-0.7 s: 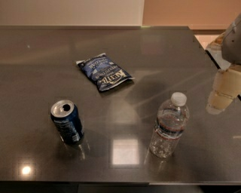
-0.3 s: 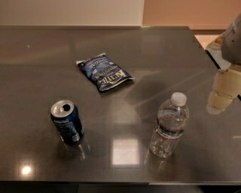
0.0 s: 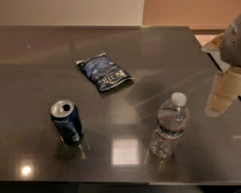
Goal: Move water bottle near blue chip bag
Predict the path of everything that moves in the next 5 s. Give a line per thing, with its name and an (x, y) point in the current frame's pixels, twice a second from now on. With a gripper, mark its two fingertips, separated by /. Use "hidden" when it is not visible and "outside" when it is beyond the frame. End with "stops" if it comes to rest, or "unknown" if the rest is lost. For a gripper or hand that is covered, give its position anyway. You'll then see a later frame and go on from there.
clear plastic water bottle: (169, 127) (169, 127) (169, 127) (169, 127) (169, 125) (168, 124) (165, 110) (159, 88) (151, 64) (145, 60) (143, 62)
robot gripper: (210, 113)/(202, 49) (206, 124)/(188, 58) (201, 136)/(177, 68) (194, 143)/(168, 78) (183, 137)/(163, 87) (172, 131)/(159, 97) (164, 113)/(155, 87) (156, 89)/(152, 67) (147, 63)/(148, 44) (141, 58)/(142, 41) (139, 60)/(140, 43)

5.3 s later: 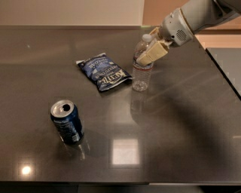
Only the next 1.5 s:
robot gripper: (139, 61)/(139, 45) (139, 64)/(138, 44) (139, 67)/(137, 42) (139, 69)/(136, 41)

